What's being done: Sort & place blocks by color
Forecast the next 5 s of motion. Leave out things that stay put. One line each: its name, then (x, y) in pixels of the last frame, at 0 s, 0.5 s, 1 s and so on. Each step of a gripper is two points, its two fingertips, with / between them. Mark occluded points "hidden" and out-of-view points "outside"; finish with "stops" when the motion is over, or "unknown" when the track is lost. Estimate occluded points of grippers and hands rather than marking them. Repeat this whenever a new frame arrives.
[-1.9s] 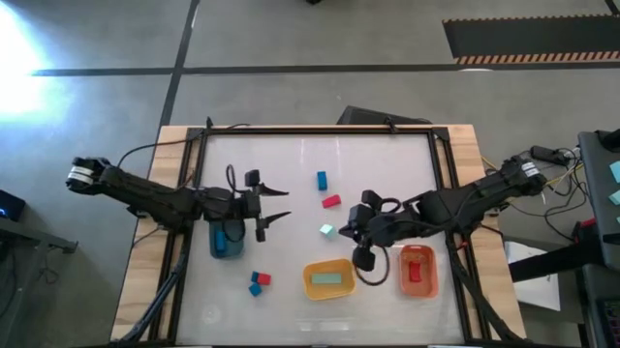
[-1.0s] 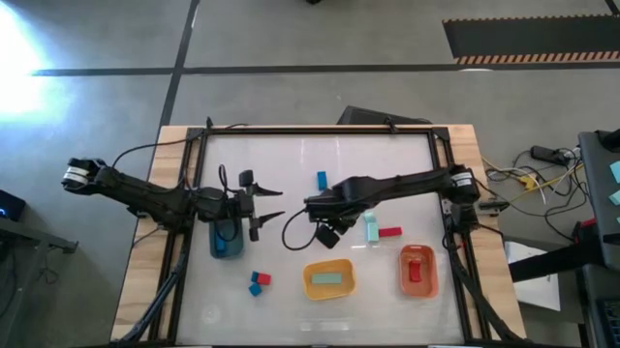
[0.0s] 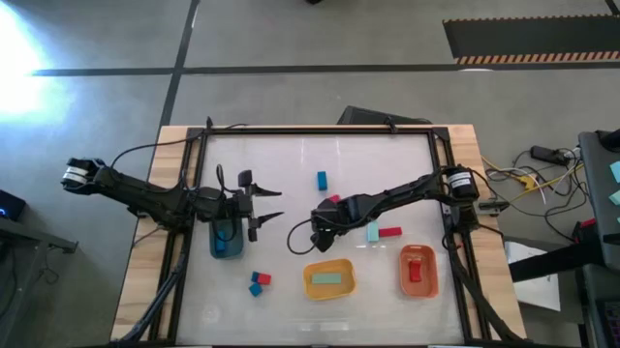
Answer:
robot's right gripper: (323, 234)/(334, 224) (326, 230)/(331, 226) (326, 228)/(330, 223) (335, 273)/(337, 265) (335, 275)/(337, 261) (356, 244)/(362, 233) (366, 226)/(374, 217) (372, 224)/(379, 215) (377, 231)/(381, 220) (387, 226)/(390, 215) (392, 218)/(393, 205)

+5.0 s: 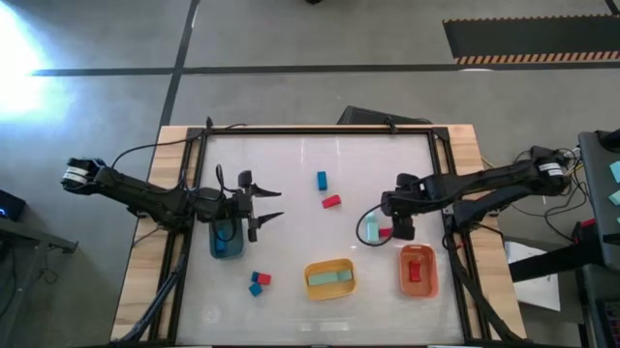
long red block: (390, 232) (390, 232) (390, 232) (390, 232) hidden hidden (411, 254) (411, 256) (411, 260) stops
robot's right gripper: (392, 218)/(393, 205) (393, 232)/(392, 219) (387, 239)/(386, 227) (387, 236)/(387, 231) (392, 227)/(394, 222) (393, 242)/(398, 240) (408, 263)/(414, 262) (408, 266)/(420, 264) (396, 256)/(410, 253) (376, 221)/(384, 212) (358, 195)/(363, 187)

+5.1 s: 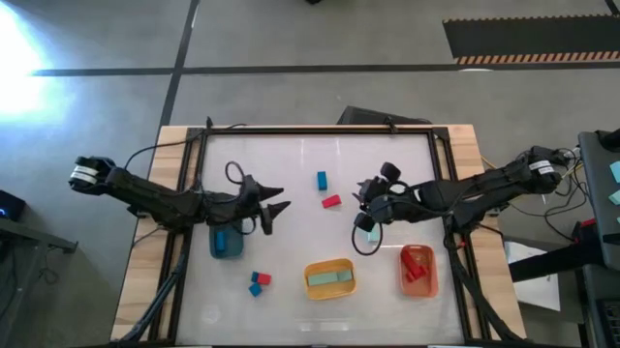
robot's left gripper: (285, 190)/(291, 201) (298, 185)/(308, 194) (314, 169)/(325, 175) (329, 164)/(340, 170) (327, 163)/(337, 169) (313, 170)/(324, 175) (318, 173)/(329, 177) (315, 175)/(326, 179) (302, 179)/(313, 185) (310, 176)/(321, 183) (310, 175)/(318, 184)
robot's right gripper: (353, 193)/(357, 185) (354, 184)/(357, 177) (370, 180)/(373, 174) (380, 182)/(382, 177) (380, 182)/(381, 177) (380, 182)/(381, 177) (379, 183)/(380, 178) (379, 182)/(380, 178) (380, 178)/(382, 173) stops

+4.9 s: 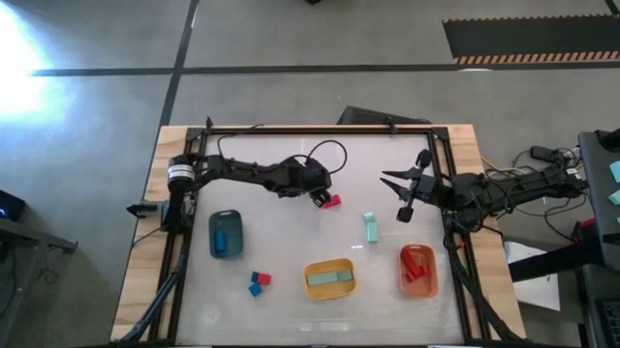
robot's left gripper: (309, 174)/(318, 183) (312, 174)/(321, 182) (312, 173)/(321, 181) (311, 173)/(320, 181) (309, 170)/(323, 181) (310, 171)/(318, 177) (308, 174)/(314, 178) (242, 209)/(250, 212) (228, 223)/(236, 225) (224, 222)/(238, 227) (255, 247)/(263, 261)

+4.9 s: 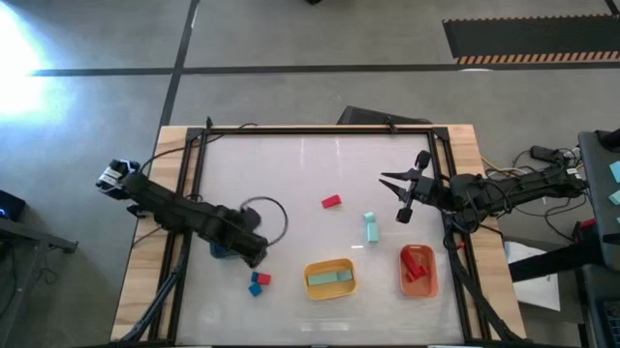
red cube: (264, 279) hidden hidden hidden hidden hidden (315, 232) (306, 214) stops
robot's left gripper: (243, 237)/(254, 249) (267, 271)/(271, 287) (264, 268)/(267, 284) (266, 270)/(268, 286) (269, 270)/(270, 277) (295, 234)/(297, 242) (321, 224)/(323, 233) (308, 207)/(309, 213) (308, 201)/(309, 207) (310, 207)/(310, 213) (310, 207)/(310, 214)
robot's right gripper: (380, 179)/(381, 175) (380, 179)/(381, 175) (379, 179)/(381, 175) (379, 179)/(381, 175) (379, 179)/(381, 175) (375, 183)/(376, 179) (351, 217)/(351, 213) (337, 225)/(338, 218) (313, 228)/(317, 211) (299, 218)/(303, 203) (299, 214)/(302, 204)

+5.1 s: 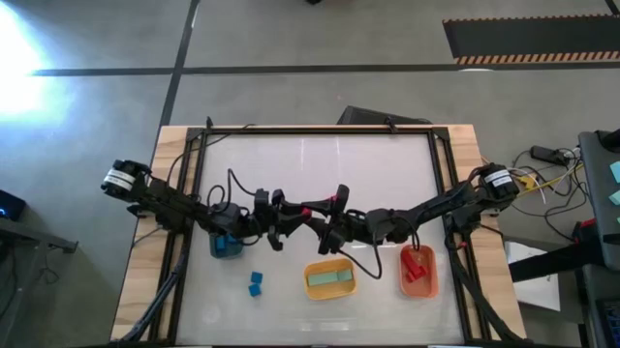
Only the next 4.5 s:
red cube: (306, 211) (307, 211) (326, 216) hidden hidden (407, 257) stops
robot's left gripper: (310, 207)/(310, 213) (309, 204)/(309, 217) (288, 193)/(290, 210) (282, 191)/(283, 208) (282, 191)/(283, 208) (288, 198)/(290, 213) (298, 217)/(305, 229) (263, 252)/(268, 270) (246, 263)/(249, 281) (254, 263)/(255, 279)
robot's right gripper: (299, 214)/(302, 204) (301, 210)/(304, 200) (321, 218)/(321, 208) (395, 259)/(396, 250) (417, 269)/(421, 254) (366, 244)/(367, 229) (329, 227)/(328, 212) (317, 221)/(315, 205) (319, 204)/(318, 194) (346, 196)/(346, 194)

